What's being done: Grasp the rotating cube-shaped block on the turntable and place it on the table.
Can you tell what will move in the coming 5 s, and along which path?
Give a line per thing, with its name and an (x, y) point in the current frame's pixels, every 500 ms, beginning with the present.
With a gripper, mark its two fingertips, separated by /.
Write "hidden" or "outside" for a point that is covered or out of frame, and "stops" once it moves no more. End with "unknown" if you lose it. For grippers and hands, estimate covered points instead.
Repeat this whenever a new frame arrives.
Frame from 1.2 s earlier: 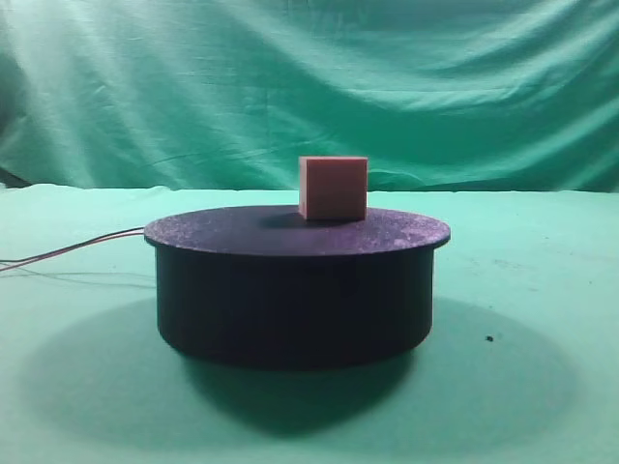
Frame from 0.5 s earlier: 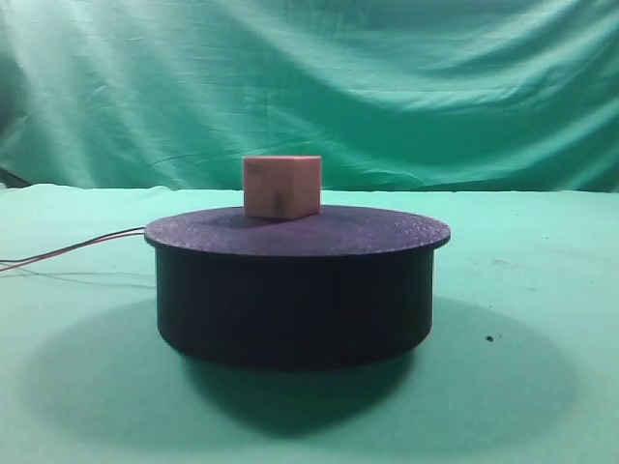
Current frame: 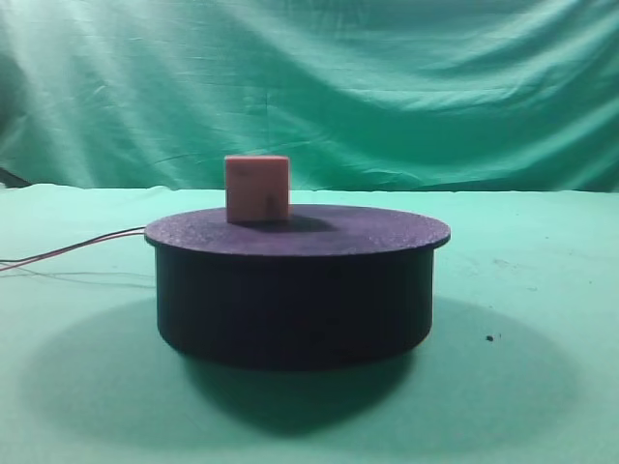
pink cube block: (257, 188) (262, 192) (266, 195) (286, 197) (324, 197) (389, 213) (460, 232) (530, 251) (543, 283) stops
black robot gripper: outside outside outside outside (346, 50)/(470, 101) (394, 106)/(501, 141) (450, 173)/(539, 188) (506, 240)/(576, 236) (541, 154)/(599, 153) outside outside

